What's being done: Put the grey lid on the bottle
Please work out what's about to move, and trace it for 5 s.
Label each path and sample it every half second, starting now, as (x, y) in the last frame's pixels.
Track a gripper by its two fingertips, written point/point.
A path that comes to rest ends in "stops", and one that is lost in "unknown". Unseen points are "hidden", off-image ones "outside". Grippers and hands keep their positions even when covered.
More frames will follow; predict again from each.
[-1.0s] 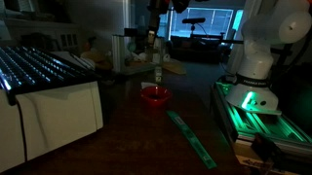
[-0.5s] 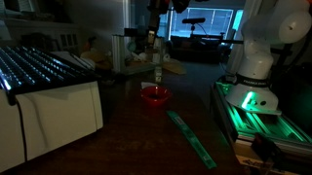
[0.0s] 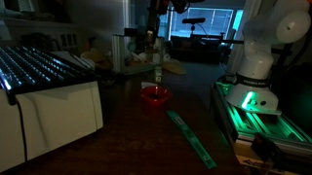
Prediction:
gripper: (152, 44)/(149, 44) (160, 46)/(153, 47) (166, 51)/(155, 51) (168, 58)/(157, 57) (166, 63)/(155, 62) (167, 67)/(156, 66) (167, 71)/(156, 71) (165, 74)/(155, 75) (163, 76)/(155, 77) (161, 76)/(155, 77) (160, 69)/(155, 69)

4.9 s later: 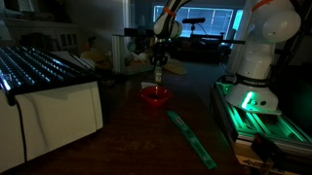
grey lid: (158, 65) (157, 57) (160, 56) (160, 59) (160, 63) (159, 66) (158, 67) stops
gripper: (160, 70)/(155, 70) (159, 60)/(154, 60) (162, 58)/(157, 58) (164, 61)/(159, 61) (162, 64)/(157, 64) (161, 67)/(156, 67) (160, 67)/(155, 67) (159, 68)/(154, 68) (162, 64)/(152, 64) (165, 57)/(155, 57) (166, 50)/(157, 50)

